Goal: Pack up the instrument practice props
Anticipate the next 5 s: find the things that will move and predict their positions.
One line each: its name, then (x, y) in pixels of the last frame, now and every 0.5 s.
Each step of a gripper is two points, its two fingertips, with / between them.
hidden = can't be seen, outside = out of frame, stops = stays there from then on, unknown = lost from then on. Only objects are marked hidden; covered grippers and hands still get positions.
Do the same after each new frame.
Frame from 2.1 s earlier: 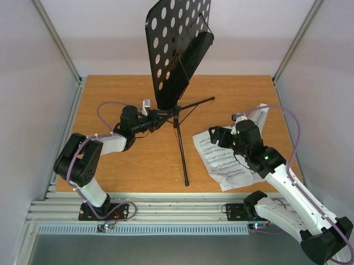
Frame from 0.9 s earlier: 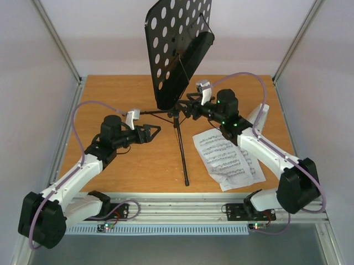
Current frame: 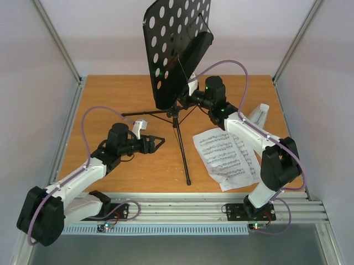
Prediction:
black tripod music stand: (174, 73) (168, 70) (155, 67) (155, 67) (155, 66) (155, 66) (156, 65) (162, 63) (166, 62) (165, 63) (167, 65)
robot's left gripper: (155, 138)/(164, 140) (152, 135)/(162, 138) (151, 143)/(163, 146) (160, 142)/(172, 146) (168, 143)/(174, 145) (168, 140)/(174, 141) (166, 139)/(169, 140) (162, 137)/(165, 138) (160, 136)/(163, 137) (161, 134)/(163, 135) (163, 138)/(165, 139)
robot's right gripper: (169, 91)/(171, 87) (166, 91)/(169, 87) (158, 93)/(162, 89) (159, 90)/(162, 87) (159, 90)/(163, 87) (160, 90)/(164, 86) (161, 90)/(165, 87) (163, 86)/(167, 83) (161, 86)/(165, 83) (162, 85)/(166, 82) (165, 91)/(169, 88)

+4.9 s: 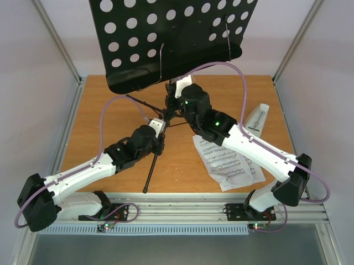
black tripod music stand: (169, 64) (160, 68) (158, 69) (156, 69) (157, 70) (158, 69) (164, 65) (172, 57) (174, 52) (171, 53) (172, 57)
robot's left gripper: (162, 134)/(164, 136) (164, 140)/(166, 142) (157, 131)/(173, 138) (143, 167)/(160, 171) (148, 178)/(157, 181) (153, 177)/(155, 178) (152, 171)/(154, 172) (155, 160)/(157, 161) (155, 154)/(157, 155) (154, 151)/(156, 153) (152, 160)/(155, 162)
robot's right gripper: (165, 87)/(169, 84) (163, 95)/(168, 92) (160, 95)/(164, 93) (161, 95)/(165, 92) (161, 95)/(165, 93) (162, 95)/(166, 93) (165, 95)/(169, 92) (169, 79)/(173, 77) (168, 77)/(172, 75) (163, 79)/(168, 77) (167, 87)/(172, 85)

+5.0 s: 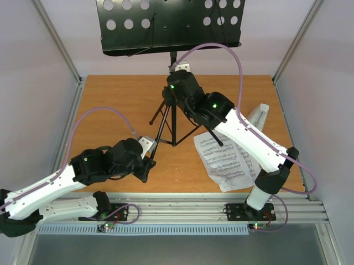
black tripod music stand: (172, 57) (175, 68) (177, 78) (179, 82) (183, 85) (185, 87) (183, 93) (181, 105) (181, 112) (181, 118) (178, 122)
robot's left gripper: (152, 161)/(155, 162) (148, 176)/(150, 178) (151, 174)/(154, 175) (154, 178)/(156, 179) (156, 175)/(159, 176) (164, 168)/(167, 169) (170, 159)/(175, 162) (170, 144)/(179, 149) (164, 141)/(182, 149) (148, 133)/(167, 143) (144, 133)/(164, 143)
robot's right gripper: (167, 87)/(172, 85) (170, 105)/(175, 103) (173, 104)/(177, 102) (177, 112)/(181, 110) (180, 113)/(184, 112) (183, 111)/(187, 110) (183, 108)/(187, 107) (179, 123)/(183, 122) (179, 123)/(183, 122) (180, 126)/(184, 125) (177, 128)/(180, 127)

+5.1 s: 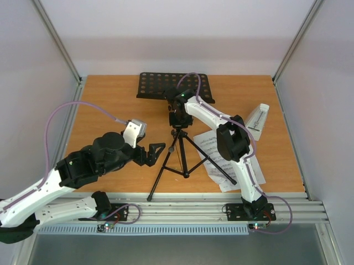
robot's left gripper: (144, 134)/(164, 145) (141, 137)/(160, 147) (135, 138)/(155, 147) (129, 142)/(149, 150) (132, 172)/(149, 175) (140, 182)/(156, 184) (143, 185)/(158, 187) (144, 186)/(156, 188) (148, 187)/(155, 188) (152, 186)/(154, 186) (156, 184)/(159, 184)
robot's right gripper: (175, 129)/(179, 128) (171, 129)/(176, 127) (165, 129)/(175, 125) (170, 123)/(187, 116) (205, 145)/(223, 140) (209, 164)/(224, 163) (209, 167)/(221, 166) (209, 169)/(217, 169) (208, 172)/(214, 171) (204, 173)/(207, 173) (199, 174)/(201, 173)

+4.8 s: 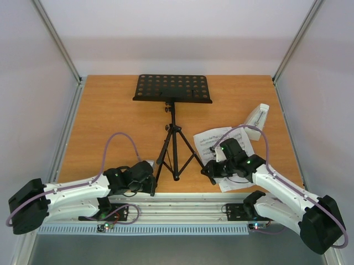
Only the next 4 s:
robot's left gripper: (154, 184)/(157, 185) (161, 182)/(164, 182) (168, 181)/(170, 181) (176, 181)/(178, 181) (185, 181)/(185, 181) (179, 178)/(183, 179) (166, 168)/(181, 172) (153, 130)/(171, 132) (88, 122)/(106, 114)
robot's right gripper: (201, 173)/(204, 172) (194, 174)/(196, 173) (188, 176)/(191, 175) (186, 177)/(188, 176) (188, 177)/(190, 176) (192, 179)/(198, 176) (193, 173)/(209, 164) (199, 137)/(218, 131) (248, 118)/(268, 121)

